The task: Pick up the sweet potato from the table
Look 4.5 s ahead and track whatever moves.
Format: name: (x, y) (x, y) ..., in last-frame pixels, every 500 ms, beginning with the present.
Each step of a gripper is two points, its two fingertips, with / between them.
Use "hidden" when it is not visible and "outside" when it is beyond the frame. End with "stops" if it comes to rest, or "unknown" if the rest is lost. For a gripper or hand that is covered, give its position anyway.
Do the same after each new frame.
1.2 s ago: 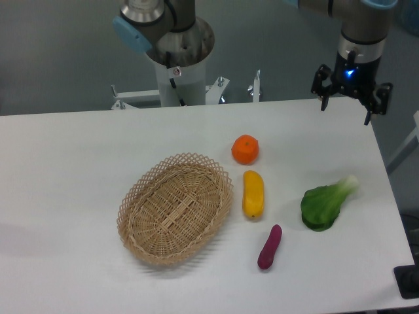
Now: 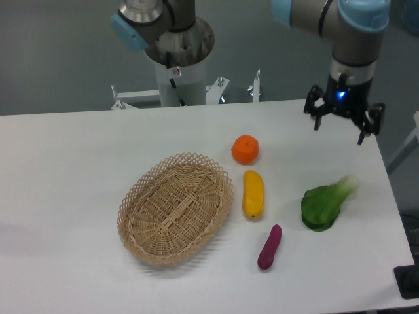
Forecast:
purple sweet potato: (270, 247) (270, 247) (270, 247) (270, 247) (270, 247) (270, 247) (272, 247) (280, 234) (290, 210) (301, 186)
gripper: (358, 139)/(318, 126) (330, 186)/(290, 178) (302, 231)/(265, 220) (289, 246)/(255, 234) (283, 248)/(257, 239) (278, 249)/(266, 244) (279, 248)/(270, 244) (283, 246)/(273, 241) (289, 229)/(279, 225) (299, 196)/(289, 191)

